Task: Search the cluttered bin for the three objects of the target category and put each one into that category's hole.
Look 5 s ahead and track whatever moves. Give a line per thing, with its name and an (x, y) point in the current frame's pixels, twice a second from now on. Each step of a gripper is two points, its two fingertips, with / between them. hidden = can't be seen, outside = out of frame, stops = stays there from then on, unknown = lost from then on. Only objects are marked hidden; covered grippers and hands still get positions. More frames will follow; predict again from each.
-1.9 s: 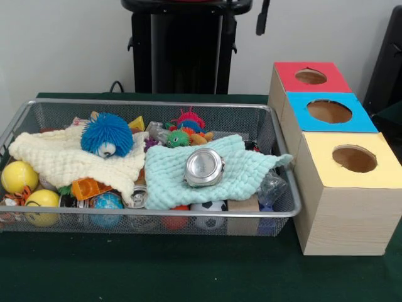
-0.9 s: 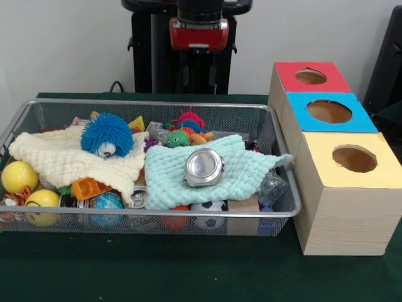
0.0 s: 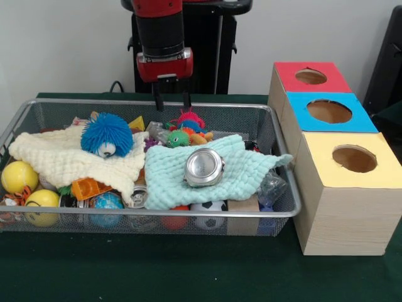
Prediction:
large blue spiky toy: (107, 135) (107, 135) (107, 135) (107, 135) (107, 135) (107, 135) (107, 135) (107, 136) (106, 140) (103, 146) (101, 147)
green spiky toy: (74, 174) (74, 174) (74, 174) (74, 174) (74, 174) (74, 174) (74, 174) (74, 175) (74, 177) (74, 182) (75, 183)
toy bread slice: (97, 123) (97, 123) (97, 123) (97, 123) (97, 123) (97, 123) (97, 123) (97, 123) hidden (108, 125) (108, 125)
gripper: (182, 108)/(162, 110) (172, 118)/(152, 121) (162, 125)/(141, 129) (153, 130)/(132, 133) (153, 131)/(130, 133) (146, 131)/(124, 133) (118, 132)/(94, 133) (87, 148)/(62, 148) (83, 166)/(59, 167) (82, 180)/(57, 181) (72, 183)/(72, 183)

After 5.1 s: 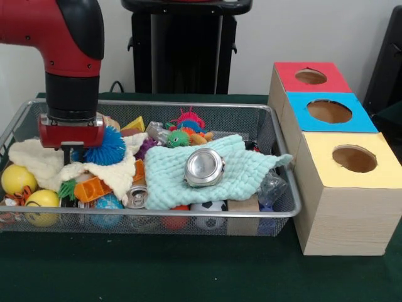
cream knitted cloth: (79, 164) (85, 158) (85, 133) (98, 110) (115, 98) (141, 82) (141, 82) (128, 96) (101, 113) (85, 132) (69, 142)
large blue spiky toy: (101, 147) (110, 140) (117, 128) hidden hidden (125, 120) (129, 126) (126, 129) (127, 131) (125, 129) (121, 130)
green spiky toy: (75, 183) (81, 173) (78, 135) (93, 106) (112, 90) (125, 74) (126, 75) (109, 90) (74, 113) (45, 139) (26, 161)
toy bread slice: (108, 125) hidden hidden hidden hidden (99, 120) (99, 120) hidden hidden hidden hidden
gripper: (72, 183)/(72, 183) (81, 171)/(81, 171) (79, 124)/(79, 124) (90, 89)/(90, 89) (113, 73)/(113, 73) (125, 55)/(125, 55) (130, 54)/(130, 54) (118, 68)/(117, 68) (82, 92)/(82, 92) (51, 120)/(51, 120) (31, 145)/(31, 145)

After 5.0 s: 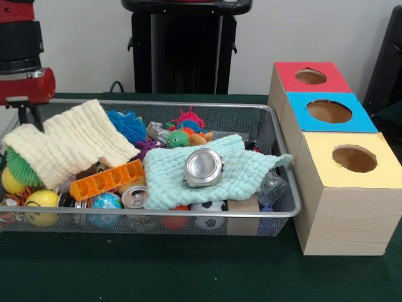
cream knitted cloth: (70, 142) (53, 148) (38, 155) (31, 164) (39, 169) (46, 171) stops
green spiky toy: (28, 161) (11, 163) (2, 177) (0, 190) (7, 187) (27, 186) (30, 192) stops
gripper: (31, 145)/(31, 145) (18, 144)/(18, 144) (3, 146)/(3, 146) outside (19, 169)/(18, 169) (43, 169)/(43, 169) (58, 175)/(31, 179) (51, 178)/(24, 181) (52, 134)/(25, 137) (73, 58)/(45, 60) (120, 61)/(93, 65)

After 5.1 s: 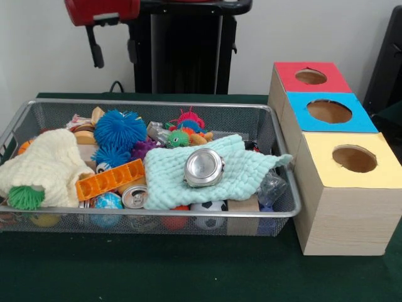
gripper: (131, 65)/(106, 69) (136, 78)/(114, 82) (128, 74)/(107, 78) (108, 68)/(87, 71) (92, 64)/(71, 66) (96, 71)/(76, 73) (114, 83)/(94, 86) (122, 93)/(104, 97) (115, 98)/(98, 102) (105, 104)/(88, 107) (93, 109)/(76, 112)

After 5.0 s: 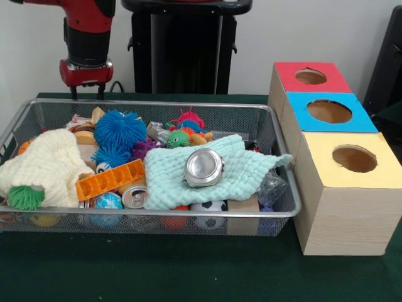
large blue spiky toy: (120, 131) (120, 131) (120, 131) (120, 131) (120, 131) (120, 131) (120, 131) (120, 131) (121, 130) (118, 130) (109, 134)
toy bread slice: (99, 119) (99, 119) (99, 119) (99, 119) (99, 119) (99, 119) (99, 119) (99, 119) (100, 120) (94, 123) (88, 123)
crumpled pink and white wrapper: (80, 125) (80, 125) (80, 125) (80, 125) (80, 125) (80, 125) (80, 125) (80, 125) (80, 125) (77, 125) (70, 126)
gripper: (94, 109)/(77, 111) (89, 116)/(72, 119) (80, 122)/(63, 124) (74, 122)/(56, 124) (74, 111)/(55, 112) (66, 95)/(46, 95) (63, 95)/(41, 94) (80, 99)/(58, 99) (116, 114)/(96, 115) (127, 124)/(109, 127) (118, 126)/(100, 129)

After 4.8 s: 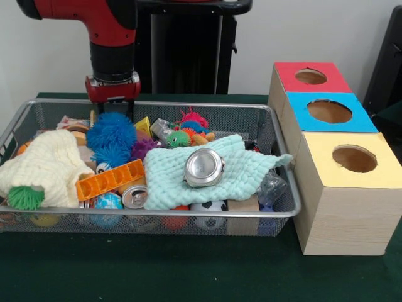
large blue spiky toy: (111, 133) (106, 135) (107, 135) (106, 136) (106, 136) (106, 136) (106, 136) (108, 135) (110, 137) (109, 140) (107, 141)
toy bread slice: (93, 123) (80, 123) (84, 123) (92, 128) (92, 128) (92, 129) (92, 130) (91, 130) (89, 131) (88, 126) (83, 115)
crumpled pink and white wrapper: (73, 125) (66, 126) (67, 126) (70, 125) (70, 125) (71, 126) (71, 126) (71, 126) (71, 127) (68, 123) (61, 112)
gripper: (124, 126)/(106, 129) (112, 124)/(93, 126) (93, 110)/(73, 112) (87, 109)/(66, 110) (92, 111)/(71, 113) (102, 120)/(82, 122) (104, 124)/(85, 126) (100, 124)/(81, 126) (88, 125)/(84, 125) (89, 121)/(87, 121) (81, 103)/(79, 103)

